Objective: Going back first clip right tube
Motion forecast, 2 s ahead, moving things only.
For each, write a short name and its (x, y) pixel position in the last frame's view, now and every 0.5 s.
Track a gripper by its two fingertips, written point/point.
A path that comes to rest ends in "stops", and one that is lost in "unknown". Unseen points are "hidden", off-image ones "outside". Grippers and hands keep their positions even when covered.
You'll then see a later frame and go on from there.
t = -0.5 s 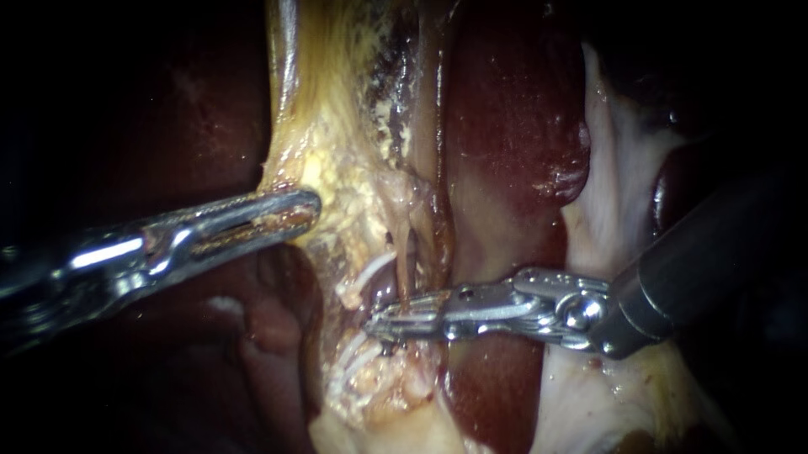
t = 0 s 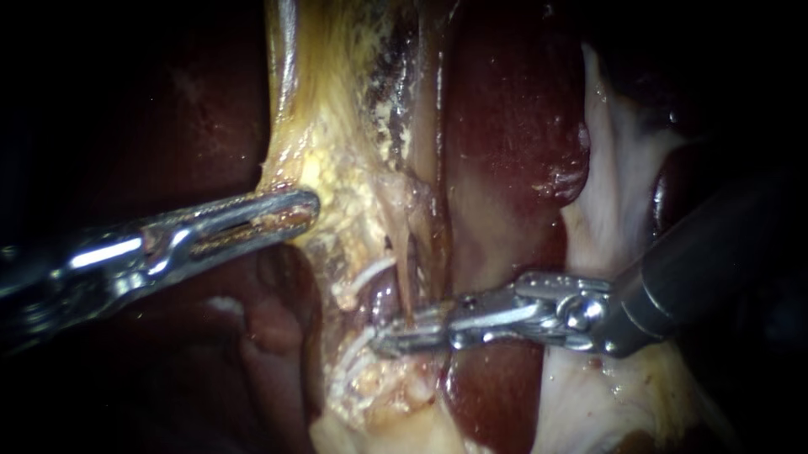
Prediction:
white surgical clip: (405, 339) (407, 334) (407, 332) (415, 333) (423, 334)
yellowish gallbladder with ducts: (351, 178) (350, 178) (348, 175) (367, 175) (381, 178)
left gripper: (317, 198)/(314, 216) (315, 198)/(313, 216) (313, 195)/(311, 213) (343, 194)/(341, 211) (371, 195)/(369, 212)
right gripper: (377, 334)/(374, 347) (426, 294)/(425, 354) (475, 248)/(477, 333) (480, 226)/(478, 311) (485, 212)/(485, 300)

